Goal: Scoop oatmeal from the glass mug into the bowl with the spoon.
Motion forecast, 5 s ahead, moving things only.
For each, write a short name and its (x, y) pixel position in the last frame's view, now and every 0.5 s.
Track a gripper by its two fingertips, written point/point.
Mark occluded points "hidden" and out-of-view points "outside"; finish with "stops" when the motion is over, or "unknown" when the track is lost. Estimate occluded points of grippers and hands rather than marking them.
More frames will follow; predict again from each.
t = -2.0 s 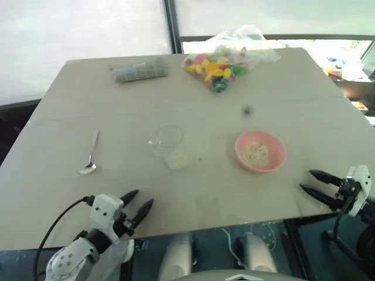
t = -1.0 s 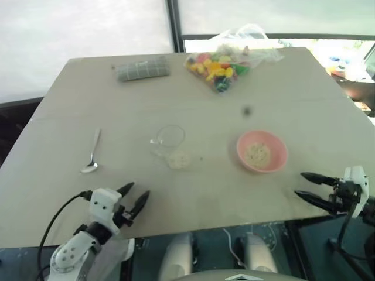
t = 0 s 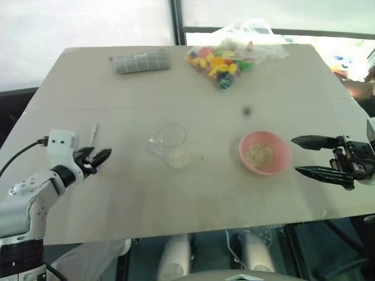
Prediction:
metal spoon: (92, 154) (92, 154) (90, 152) (86, 83) (136, 54) (184, 54) (190, 61) (208, 63) (248, 64) (277, 75) (284, 86)
left gripper: (94, 148)/(111, 149) (81, 152)/(98, 150) (86, 153)/(92, 153) (84, 89)/(89, 89) (132, 59)/(136, 61) (179, 58)/(182, 61) (187, 64)/(190, 68) (177, 70)/(181, 76) (147, 77)/(156, 84) (135, 128)/(146, 135) (143, 141)/(154, 149)
right gripper: (291, 140)/(294, 168) (290, 136)/(292, 163) (290, 136)/(290, 162) (296, 93)/(284, 110) (262, 52)/(250, 60) (210, 29)/(206, 29) (194, 29)/(190, 26) (221, 32)/(218, 31) (268, 36)/(266, 37) (302, 51)/(300, 54) (308, 66)/(306, 68)

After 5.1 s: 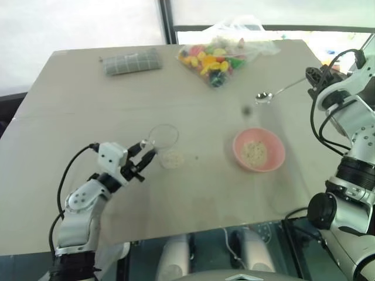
metal spoon: (284, 88) (279, 81) (264, 67) (236, 76) (228, 99) (228, 108) (248, 100) (269, 98) (277, 100) (280, 102) (284, 98)
clear glass mug: (172, 148) (176, 140) (184, 128) (205, 116) (212, 115) (216, 116) (225, 116) (234, 117) (237, 120) (240, 122) (236, 120)
left gripper: (145, 142)/(156, 150) (156, 128)/(162, 133) (171, 109)/(174, 111) (193, 96)/(196, 98) (202, 94)/(205, 97) (206, 94)/(209, 97) (213, 94)/(216, 97) (225, 94)/(228, 97) (229, 95)/(231, 98) (233, 98)/(235, 101) (227, 97)/(230, 100)
right gripper: (308, 68)/(306, 71) (304, 59)/(302, 61) (290, 39)/(287, 42) (249, 48)/(247, 51) (234, 76)/(232, 78) (237, 86)/(235, 87) (267, 76)/(265, 78) (290, 76)/(287, 78) (303, 78)/(301, 80) (308, 80)/(306, 81) (313, 77)/(311, 79)

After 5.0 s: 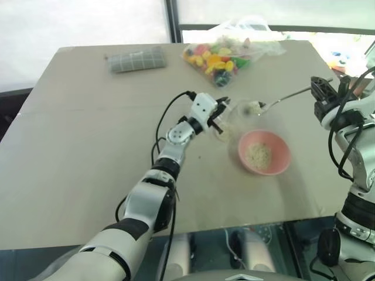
metal spoon: (284, 98) (278, 100) (282, 100) (291, 111) (298, 124) (294, 128) (286, 123) (269, 119) (245, 114) (221, 110) (210, 108)
clear glass mug: (236, 120) (234, 121) (234, 120) (229, 119) (212, 113) (206, 113) (204, 113) (203, 113) (202, 114) (202, 115) (204, 117)
left gripper: (227, 97)/(230, 100) (227, 97)/(230, 100) (226, 97)/(229, 100) (221, 96)/(224, 99) (202, 92)/(205, 95) (195, 92)/(198, 95) (191, 93)/(194, 95) (189, 94)/(192, 96) (190, 95)/(192, 97) (190, 97)/(193, 99) (187, 96)/(196, 103)
right gripper: (313, 77)/(311, 79) (306, 78)/(304, 80) (313, 79)/(310, 81) (323, 90)/(320, 93) (328, 101)/(325, 102) (310, 102)/(308, 103) (290, 97)/(287, 98) (269, 89)/(266, 90) (248, 71)/(245, 71) (228, 54)/(224, 52) (227, 45)/(222, 39)

